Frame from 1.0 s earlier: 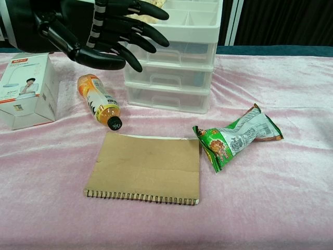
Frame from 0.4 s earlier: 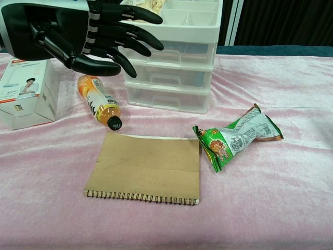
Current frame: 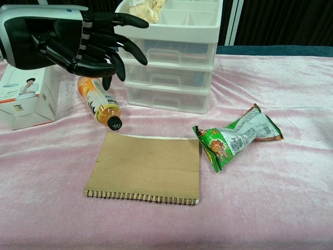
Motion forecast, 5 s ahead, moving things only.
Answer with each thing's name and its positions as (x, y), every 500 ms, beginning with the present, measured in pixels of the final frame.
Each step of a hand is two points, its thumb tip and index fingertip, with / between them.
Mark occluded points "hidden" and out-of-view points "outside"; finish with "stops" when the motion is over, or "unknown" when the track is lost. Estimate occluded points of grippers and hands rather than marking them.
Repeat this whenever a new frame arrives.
black five-fingered robot hand: (116, 69)/(148, 25) (130, 72)/(145, 48) (150, 75)/(162, 55) (159, 75)/(168, 61) (163, 71)/(171, 60) (171, 75)/(178, 64) (172, 71)/(179, 59) (176, 71)/(184, 60) (176, 73)/(183, 62) (176, 77)/(183, 65) (176, 81)/(185, 67)

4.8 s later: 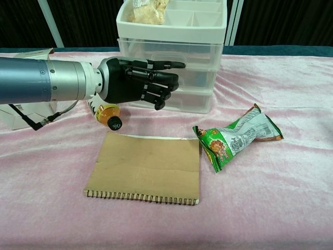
clear plastic drawer: (172, 49) (172, 51) (171, 54) (171, 57) (172, 60) (172, 63) (173, 66) (173, 70) stops
black five-fingered robot hand: (177, 79)/(185, 66) (175, 83)/(185, 68) (173, 88)/(185, 72) (171, 95)/(186, 76) (170, 100)/(187, 80) (169, 105)/(188, 84) (170, 112)/(191, 89) (171, 120)/(195, 96) (163, 131)/(194, 102) (117, 136)/(159, 92) (68, 132)/(116, 72)

